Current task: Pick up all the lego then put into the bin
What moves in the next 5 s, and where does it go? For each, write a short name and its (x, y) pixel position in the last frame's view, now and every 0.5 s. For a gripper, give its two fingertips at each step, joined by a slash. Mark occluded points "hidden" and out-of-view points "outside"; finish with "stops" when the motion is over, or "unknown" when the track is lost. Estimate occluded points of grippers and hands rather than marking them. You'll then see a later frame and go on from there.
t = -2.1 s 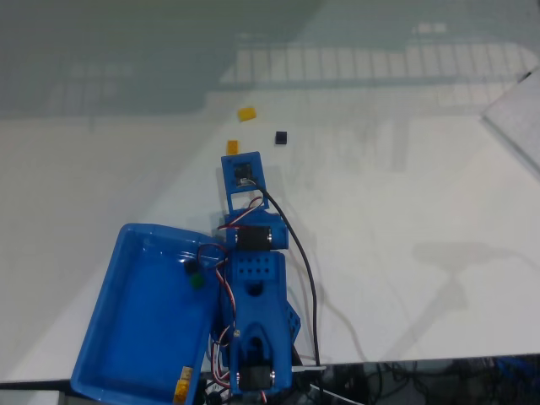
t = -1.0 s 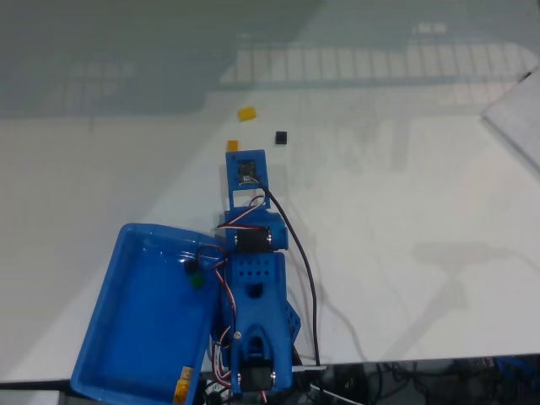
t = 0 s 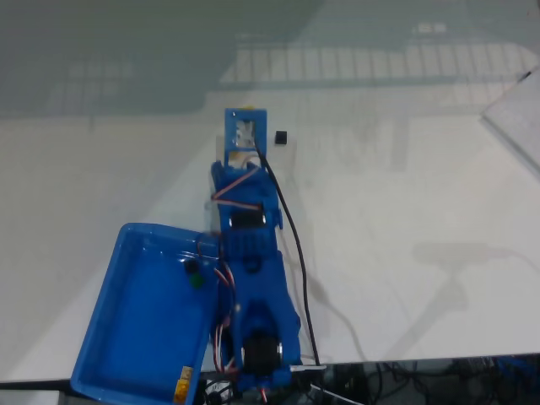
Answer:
orange-yellow lego brick: (232, 149) hidden hidden hidden hidden hidden hidden hidden (179, 320) stops
gripper: (245, 159)/(223, 158) (242, 146)/(222, 144) (245, 142)/(227, 140) (245, 146)/(229, 145) (244, 148)/(238, 148) (218, 117)/(212, 116) (136, 218)/(130, 222) (152, 287)/(143, 299) (158, 268)/(130, 297) (198, 130)/(163, 138) (288, 132)/(256, 130)

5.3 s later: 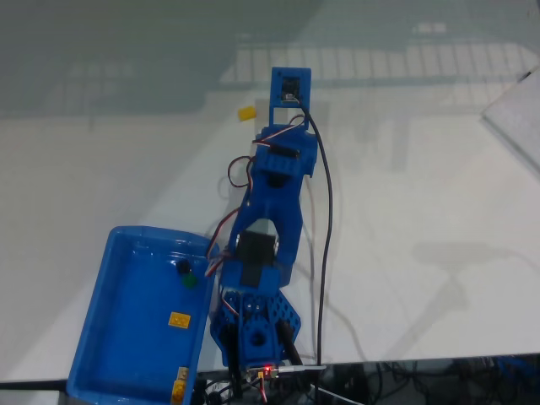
gripper: (298, 136)/(267, 134) (292, 144)/(264, 143) (291, 136)/(275, 136) (291, 136)/(282, 136) (290, 135)/(284, 135) (194, 116)/(187, 116) (150, 275)/(145, 280) (159, 284)/(137, 310) (173, 180)/(141, 192) (269, 132)/(239, 132) (273, 122)/(245, 124)

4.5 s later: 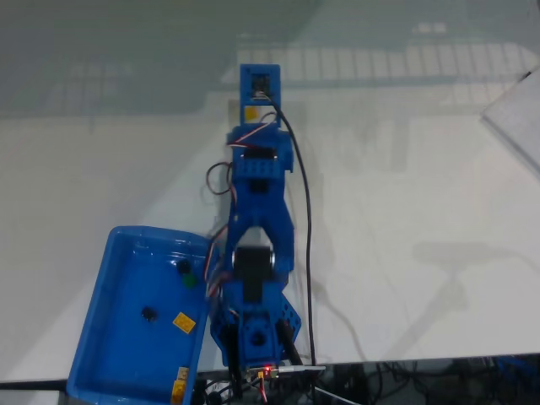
yellow lego brick: (246, 113) (246, 113) hidden hidden hidden hidden hidden hidden hidden hidden (161, 323)
gripper: (269, 132)/(239, 132) (273, 122)/(245, 124) (269, 112)/(242, 114) (265, 106)/(239, 108) (262, 106)/(242, 107) (262, 106)/(247, 107) (263, 106)/(252, 107) (245, 76)/(233, 75) (167, 105)/(152, 107) (127, 251)/(116, 262) (139, 280)/(124, 301)

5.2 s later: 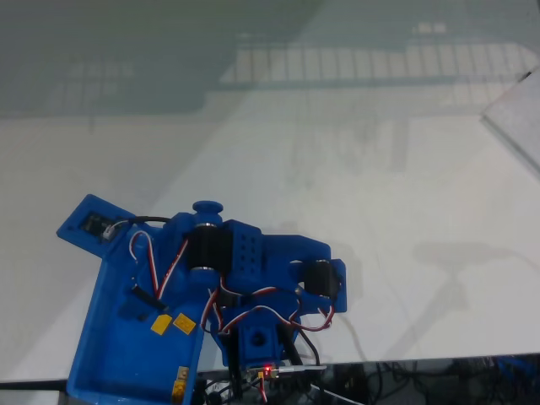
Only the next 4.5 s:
gripper: (139, 280)/(121, 307) (141, 179)/(120, 188) (243, 140)/(243, 140) (263, 161)/(263, 161) (263, 217)/(263, 217) stops

